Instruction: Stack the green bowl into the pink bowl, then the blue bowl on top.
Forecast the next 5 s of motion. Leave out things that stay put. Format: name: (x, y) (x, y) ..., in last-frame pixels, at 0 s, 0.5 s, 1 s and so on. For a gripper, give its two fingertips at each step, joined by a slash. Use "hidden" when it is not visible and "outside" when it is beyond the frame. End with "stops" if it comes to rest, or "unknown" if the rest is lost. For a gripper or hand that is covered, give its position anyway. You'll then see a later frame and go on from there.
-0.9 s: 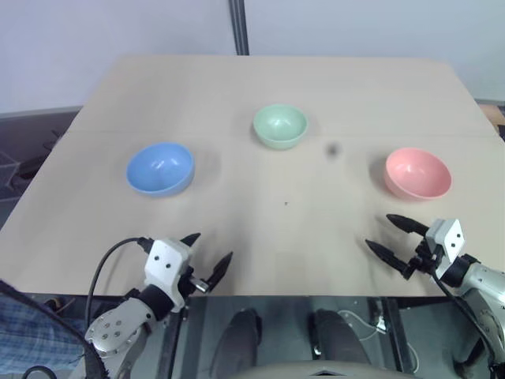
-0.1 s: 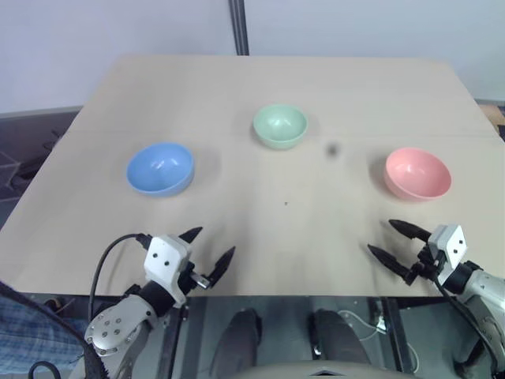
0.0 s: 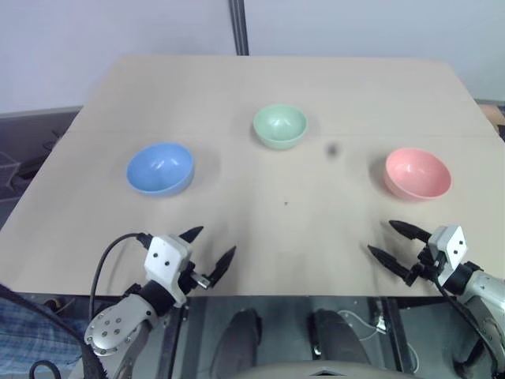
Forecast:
pink bowl: (417, 174) (417, 174) (417, 174) (416, 172) (348, 180) (305, 200) (297, 201) (289, 203) stops
left gripper: (204, 227)/(236, 246) (224, 208)/(256, 234) (248, 206)/(276, 242) (256, 207)/(283, 245) (253, 207)/(280, 244) (233, 203)/(262, 234) (216, 185)/(248, 212) (199, 168)/(234, 191) (170, 157)/(208, 174) (175, 160)/(211, 174) (184, 162)/(218, 178)
right gripper: (388, 221)/(367, 245) (395, 179)/(368, 204) (400, 169)/(374, 191) (398, 176)/(384, 187) (339, 199)/(330, 208) (302, 202)/(295, 213) (302, 166)/(292, 184) (302, 131)/(289, 154) (275, 122)/(264, 143) (268, 131)/(264, 148) (265, 136)/(262, 147)

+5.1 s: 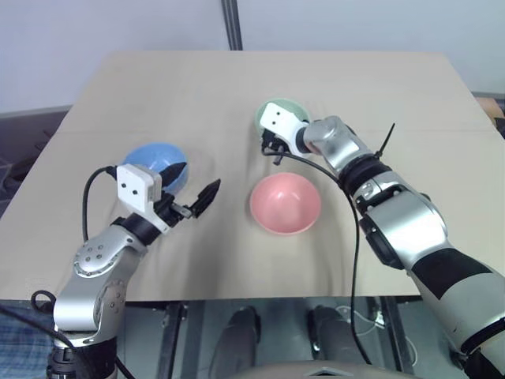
green bowl: (282, 122) (284, 121) (284, 185) (288, 198) stops
blue bowl: (159, 169) (159, 169) (159, 169) (159, 169) (159, 169) (158, 169) (157, 167) (178, 169) (233, 181) (287, 192) (288, 192)
left gripper: (186, 163)/(220, 178) (207, 171)/(236, 194) (223, 171)/(248, 198) (220, 169)/(246, 193) (194, 161)/(224, 182) (171, 170)/(198, 184) (173, 181)/(188, 186) (197, 179)/(203, 187) (244, 183)/(241, 205) (290, 188)/(279, 223) (247, 167)/(256, 198)
right gripper: (264, 137)/(262, 146) (280, 144)/(278, 154) (278, 187)/(282, 207) (316, 164)/(313, 189) (365, 159)/(359, 182) (380, 154)/(372, 176) (383, 150)/(374, 172) (384, 150)/(375, 172) (384, 151)/(375, 173) (385, 152)/(376, 174) (389, 158)/(380, 179)

